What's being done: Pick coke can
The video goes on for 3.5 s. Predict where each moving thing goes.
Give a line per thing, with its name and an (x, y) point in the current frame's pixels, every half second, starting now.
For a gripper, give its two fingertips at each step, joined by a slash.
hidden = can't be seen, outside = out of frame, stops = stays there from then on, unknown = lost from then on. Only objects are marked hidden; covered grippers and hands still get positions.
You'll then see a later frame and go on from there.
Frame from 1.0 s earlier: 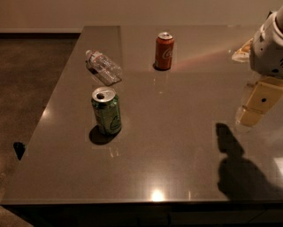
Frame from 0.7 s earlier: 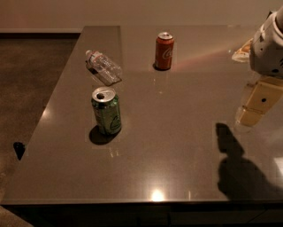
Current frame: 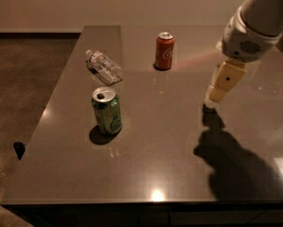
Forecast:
red coke can: (164, 51) (164, 51) (164, 51) (164, 51) (164, 51) (161, 48) (158, 45) (156, 43)
robot gripper: (210, 105)/(218, 46) (191, 82)/(205, 37) (176, 68)/(194, 32) (165, 62)/(185, 30) (158, 59)/(178, 30) (155, 53)/(171, 32) (152, 48)/(164, 34) (150, 44)/(159, 35)

